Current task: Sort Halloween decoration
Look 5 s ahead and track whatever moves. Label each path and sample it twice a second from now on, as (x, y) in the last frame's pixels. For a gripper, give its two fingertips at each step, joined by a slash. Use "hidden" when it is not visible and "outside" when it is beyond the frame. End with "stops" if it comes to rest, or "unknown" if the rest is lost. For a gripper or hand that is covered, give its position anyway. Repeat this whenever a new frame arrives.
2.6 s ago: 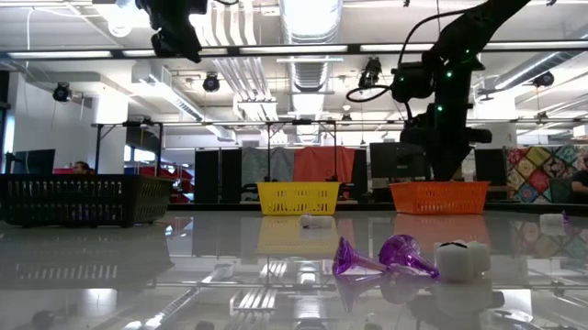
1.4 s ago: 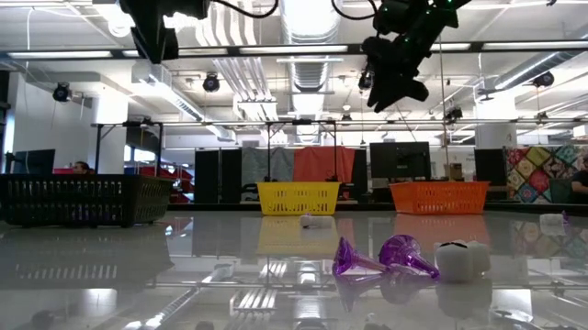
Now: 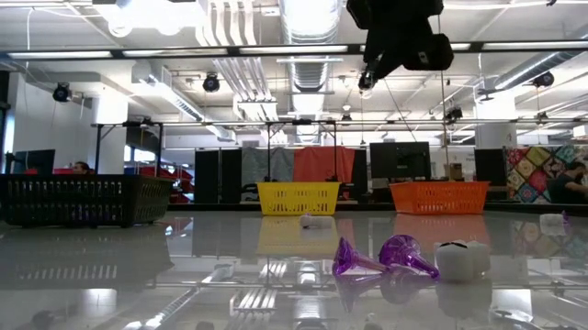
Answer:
purple plastic toy horn: hidden hidden hidden hidden hidden hidden hidden hidden (50, 138) (58, 172) (69, 171)
robot's left gripper: outside outside outside outside outside outside outside outside (38, 104)/(38, 104) (52, 171)/(52, 171) (65, 167)/(65, 167)
robot's right gripper: (368, 62)/(376, 74) (375, 82)/(384, 95) (370, 76)/(377, 89) (375, 73)/(381, 87) (376, 73)/(381, 87) (376, 73)/(381, 87) (376, 73)/(381, 87) (376, 73)/(380, 87) (370, 74)/(375, 88) (365, 75)/(371, 89) (360, 77)/(369, 89)

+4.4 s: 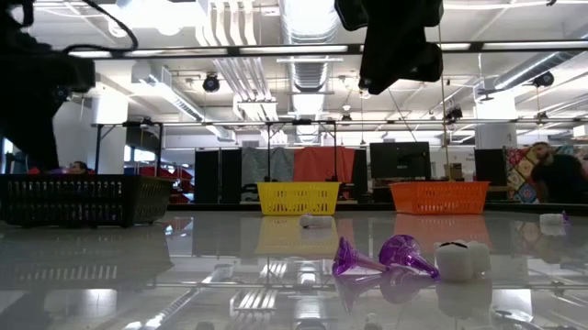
purple plastic toy horn: (55, 172) (67, 172) (75, 168) hidden hidden hidden hidden hidden hidden hidden hidden
small white ghost toy: (551, 219) (551, 219) (551, 219) (551, 219) (551, 219) (551, 219) (558, 219) (561, 219) (561, 219) (551, 217) (538, 217)
robot's left gripper: (47, 164)/(47, 164) (64, 169)/(64, 169) (68, 163)/(68, 163) (75, 155)/(76, 150) (92, 114)/(92, 106) (101, 110)/(101, 103) stops
robot's right gripper: (366, 75)/(372, 88) (362, 75)/(370, 88) (358, 78)/(367, 91) (364, 97)/(375, 105) (457, 150)/(470, 148) (525, 189)/(543, 185) (541, 214)/(561, 210) (563, 234)/(581, 230) (579, 238)/(579, 238) (562, 213)/(562, 213) (527, 195)/(527, 195)

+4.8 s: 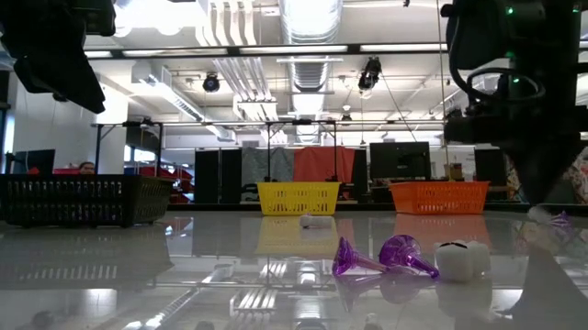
small white ghost toy: (540, 214) (535, 220) (535, 220) (535, 220) (535, 219) (527, 218) (520, 218) (513, 217) (505, 217) stops
robot's right gripper: (539, 200)/(539, 200) (533, 195)/(533, 195) (554, 199)/(562, 197) (534, 198)/(530, 195) (549, 219)/(542, 215) (540, 236)/(539, 235) (519, 219)/(519, 219) (507, 201)/(507, 201) (489, 166)/(489, 166) (502, 205)/(506, 205) (510, 230)/(514, 227)

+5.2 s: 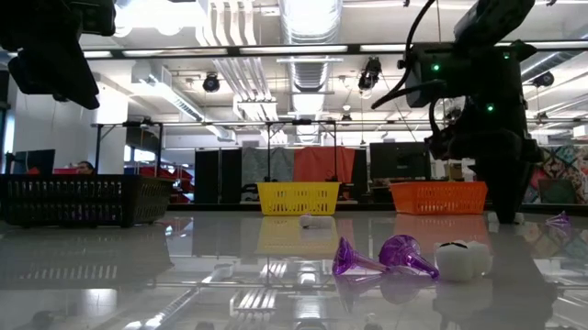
small white ghost toy: (505, 217) (494, 195) (445, 160) (444, 180) (445, 181) hidden hidden hidden hidden hidden hidden
robot's left gripper: (94, 104)/(94, 94) (113, 78)/(114, 69) (118, 82)/(121, 76) (130, 94)/(135, 91) (132, 93)/(138, 90) (133, 93)/(139, 90) (137, 98)/(144, 95) (124, 91)/(131, 87) (123, 83)/(128, 79) stops
robot's right gripper: (517, 233)/(518, 232) (494, 193)/(494, 193) (442, 159)/(443, 159) (442, 176)/(442, 176) (441, 177)/(442, 177) (442, 178)/(442, 178) (441, 174)/(441, 174) (418, 136)/(419, 136) (402, 101)/(402, 101) (391, 91)/(392, 92) (398, 101)/(398, 101)

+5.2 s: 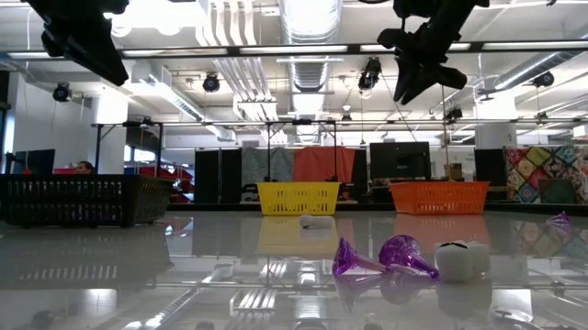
purple plastic toy horn: (559, 218) (559, 218) (559, 218) (559, 218) (559, 218) (559, 218) hidden hidden hidden (533, 216) (547, 217)
robot's right gripper: (397, 100)/(401, 103) (390, 97)/(408, 107) (386, 97)/(404, 107) (439, 123)/(457, 130) (504, 162)/(519, 162) (544, 203)/(557, 200) (569, 226)/(584, 225) (576, 226)/(577, 226) (552, 213)/(553, 213) (530, 203)/(534, 202) (539, 215)/(542, 213)

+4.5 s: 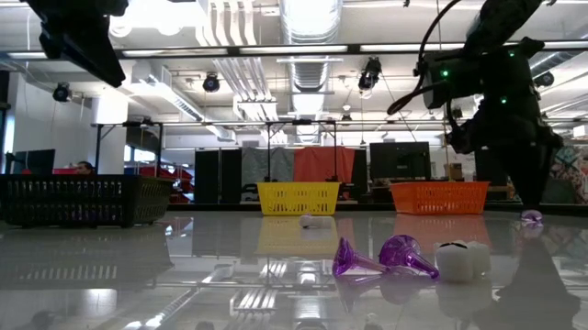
purple plastic toy horn: (532, 216) (546, 217) (563, 218) (577, 215) (574, 203) (498, 180) (357, 149) (241, 140) (164, 139) (141, 150) hidden
robot's left gripper: (119, 85)/(122, 80) (122, 83)/(125, 78) (122, 83)/(125, 78) (122, 83)/(125, 78) (122, 83)/(125, 78) (108, 84)/(110, 80) (106, 79)/(109, 75) (106, 76)/(109, 72) (105, 75)/(108, 71) (103, 76)/(106, 71) (93, 79)/(94, 72)
robot's right gripper: (531, 203)/(535, 202) (537, 213)/(540, 211) (559, 211)/(562, 210) (579, 221)/(581, 220) outside (492, 180)/(492, 180) (353, 147)/(354, 147) (238, 134)/(238, 134) (157, 127)/(157, 127) (141, 142)/(143, 144) (145, 107)/(156, 124)

